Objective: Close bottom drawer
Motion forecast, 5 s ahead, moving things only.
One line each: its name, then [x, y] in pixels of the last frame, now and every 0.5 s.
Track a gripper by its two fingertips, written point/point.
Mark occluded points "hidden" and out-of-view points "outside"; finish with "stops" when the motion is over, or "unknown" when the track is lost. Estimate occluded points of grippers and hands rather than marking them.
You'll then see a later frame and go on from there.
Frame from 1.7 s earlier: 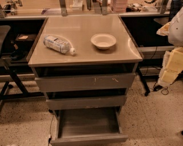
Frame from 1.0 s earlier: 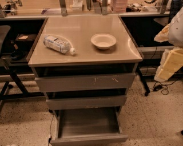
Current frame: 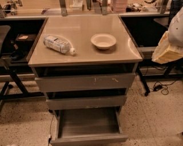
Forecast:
robot gripper with yellow fingers: [154, 61]/[152, 58] [154, 64]/[152, 61] [154, 68]/[152, 64] [149, 90]/[147, 87] [144, 113]/[142, 110] [142, 116]/[140, 114] [136, 128]/[134, 126] [131, 139]/[129, 136] [128, 143]/[127, 140] outside outside

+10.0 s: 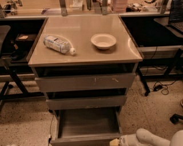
gray wooden drawer: [89, 125] [89, 124] [88, 122] [88, 120] [88, 117] [88, 114] [88, 112] [88, 111] stops
robot gripper with yellow fingers: [110, 143]/[110, 145] [109, 140]/[110, 142] [109, 137]/[110, 139] [108, 134]/[109, 136] [108, 128]/[109, 130] [108, 123]/[109, 125] [108, 118]/[109, 119] [108, 115]/[109, 117] [107, 115]/[108, 116] [121, 119]/[122, 121] [134, 123]/[135, 125]

